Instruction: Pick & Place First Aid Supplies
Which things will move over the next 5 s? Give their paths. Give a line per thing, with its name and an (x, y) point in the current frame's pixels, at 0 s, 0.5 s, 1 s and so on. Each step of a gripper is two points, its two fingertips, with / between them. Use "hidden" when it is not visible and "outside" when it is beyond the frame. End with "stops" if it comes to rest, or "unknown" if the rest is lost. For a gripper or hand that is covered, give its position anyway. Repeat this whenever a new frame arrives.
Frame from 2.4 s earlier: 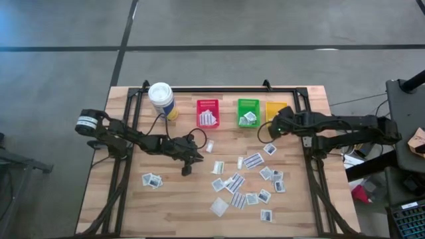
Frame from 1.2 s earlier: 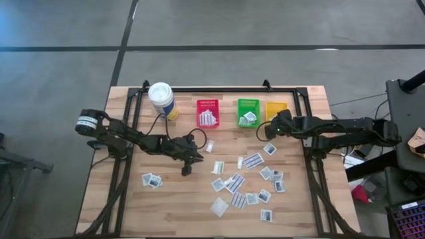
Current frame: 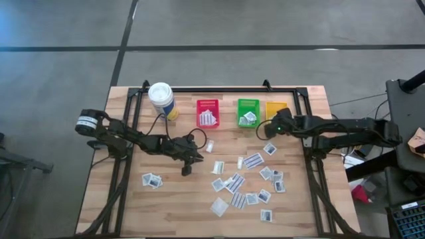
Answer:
narrow white packet: (210, 146) (210, 146) (210, 146) (210, 146) (210, 146) (210, 146) (211, 149) (212, 153) (213, 157) (212, 163) (212, 165)
robot's left gripper: (203, 158)/(203, 160) (203, 151)/(203, 154) (208, 151)/(208, 154) (208, 149)/(209, 151) (206, 148)/(207, 151) (203, 149)/(204, 152) (207, 146)/(208, 148) (208, 149)/(209, 152) (208, 159)/(208, 162) (207, 165)/(206, 167) (207, 166)/(206, 168)
robot's right gripper: (274, 124)/(278, 123) (264, 127)/(267, 126) (252, 136)/(253, 135) (242, 142)/(243, 142) (233, 144)/(234, 143) (225, 149)/(225, 148) (223, 150)/(224, 149) (223, 150)/(224, 149) (223, 159)/(224, 158) (219, 160)/(221, 158) (217, 158)/(220, 157)

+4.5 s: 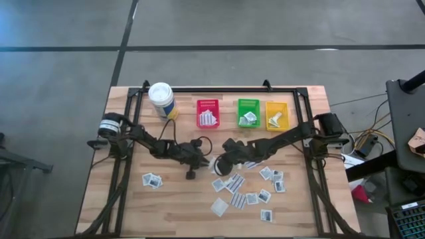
robot's left gripper: (207, 165)/(206, 167) (207, 166)/(206, 168) (208, 162)/(208, 165) (208, 161)/(208, 163) (209, 160)/(209, 162) (209, 159)/(209, 162) (210, 158)/(210, 161) (207, 155)/(207, 157) (197, 152)/(197, 154) (192, 152)/(192, 155) (193, 152)/(193, 155)
robot's right gripper: (219, 160)/(221, 158) (217, 158)/(220, 157) (214, 161)/(216, 160) (214, 159)/(215, 159) (214, 159)/(214, 159) (214, 159)/(214, 159) (216, 157)/(216, 157) (222, 154)/(222, 154) (236, 142)/(236, 142) (251, 125)/(251, 125) (268, 112)/(268, 112)

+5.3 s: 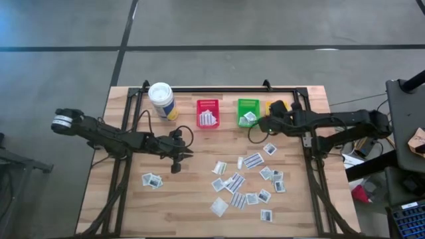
square wipe packet: (154, 181) (154, 181) (154, 181) (154, 181) (154, 181) (154, 181) (154, 181) (154, 181) hidden hidden (181, 171)
square wipe packet: (157, 183) (157, 183) (157, 183) (157, 183) (157, 183) (157, 183) (157, 183) (157, 183) (157, 182) (163, 180) (176, 175)
robot's left gripper: (193, 152)/(193, 155) (193, 152)/(193, 155) (193, 152)/(193, 155) (193, 152)/(193, 155) (193, 152)/(193, 155) (193, 153)/(193, 156) (185, 159)/(185, 161) (169, 169)/(169, 172) (153, 182)/(153, 185) (158, 180)/(158, 183) (175, 172)/(175, 175)
robot's right gripper: (274, 110)/(274, 110) (277, 115)/(277, 115) (276, 121)/(276, 121) (275, 122)/(275, 122) (277, 115)/(279, 114) (272, 121)/(274, 121) (259, 125)/(260, 125) (253, 128)/(254, 127) (252, 129)/(253, 129) (248, 132)/(250, 132) (243, 135)/(244, 134)

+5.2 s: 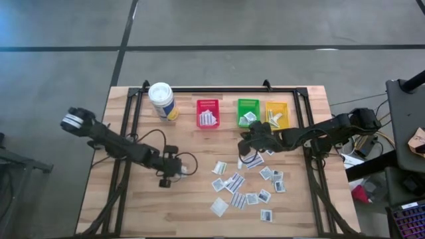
square wipe packet: (181, 171) (195, 163) (200, 157) (200, 157) (200, 157) (200, 156) (200, 156) (202, 157) stops
square wipe packet: hidden (191, 161) (196, 155) (196, 155) (196, 155) (196, 155) (196, 156) (197, 156) stops
square wipe packet: (181, 173) (196, 165) (203, 159) (203, 159) (203, 159) (203, 159) (203, 159) (205, 159) stops
robot's left gripper: (180, 169)/(180, 172) (194, 162)/(194, 164) (201, 156)/(201, 159) (199, 154)/(199, 156) (197, 157)/(197, 159) (195, 157)/(196, 160) (195, 157)/(195, 160) (198, 159)/(198, 160) (201, 160)/(201, 161) stops
robot's right gripper: (241, 135)/(242, 134) (240, 134)/(241, 134) (239, 135)/(240, 135) (234, 139)/(235, 138) (233, 141)/(234, 140) (227, 145)/(228, 144) (218, 150)/(219, 149) (217, 151)/(220, 148) (217, 151)/(220, 148) (210, 157)/(213, 154) (208, 156)/(211, 153)

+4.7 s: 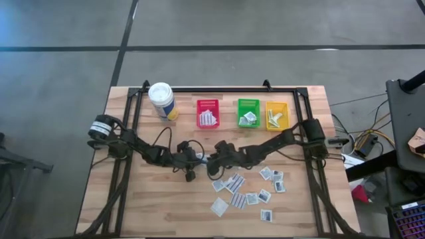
robot's left gripper: (202, 162)/(202, 163) (201, 162)/(202, 163) (201, 161)/(202, 162) (201, 161)/(202, 162) (201, 161)/(202, 162) (201, 161)/(202, 162) (201, 161)/(202, 162) (203, 161)/(203, 162) (203, 160)/(203, 161) (202, 159)/(203, 160) (197, 154)/(197, 155)

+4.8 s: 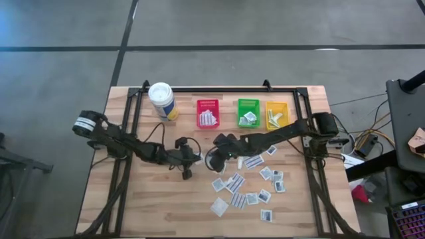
robot's left gripper: (200, 158)/(201, 159) (194, 151)/(194, 152) (193, 150)/(194, 151) (192, 150)/(193, 151) (191, 152)/(192, 153) (190, 157)/(191, 158) (193, 160)/(193, 161) (194, 159)/(194, 160) (196, 163)/(196, 165) (196, 161)/(196, 162) (196, 159)/(197, 160)
robot's right gripper: (212, 154)/(212, 154) (219, 154)/(219, 153) (231, 144)/(231, 144) (244, 122)/(244, 122) (252, 115)/(252, 115) (254, 112)/(254, 112) (251, 117)/(251, 117) (249, 117)/(250, 117) (242, 115)/(245, 114) (238, 127)/(239, 126) (230, 132)/(231, 131)

